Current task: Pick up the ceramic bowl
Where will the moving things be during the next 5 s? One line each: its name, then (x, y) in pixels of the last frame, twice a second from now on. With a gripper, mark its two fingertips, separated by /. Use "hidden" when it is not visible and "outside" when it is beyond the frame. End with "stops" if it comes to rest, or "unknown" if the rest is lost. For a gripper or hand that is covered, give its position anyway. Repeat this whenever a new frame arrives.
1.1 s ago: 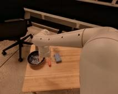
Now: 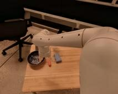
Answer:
dark patterned ceramic bowl: (36, 59) (36, 59) (36, 59) (36, 59) (36, 59) (36, 59) (36, 59) (36, 59) (36, 59) (34, 58) (33, 58)
robot's right gripper: (41, 62)/(53, 61) (41, 62)/(53, 61) (41, 62)/(53, 61) (40, 54)/(51, 53) (40, 54)/(51, 52) (40, 56)/(50, 54) (41, 56)/(50, 55) (39, 58)/(49, 57) (39, 60)/(47, 59) (42, 58)/(44, 58) (39, 52)/(40, 52)

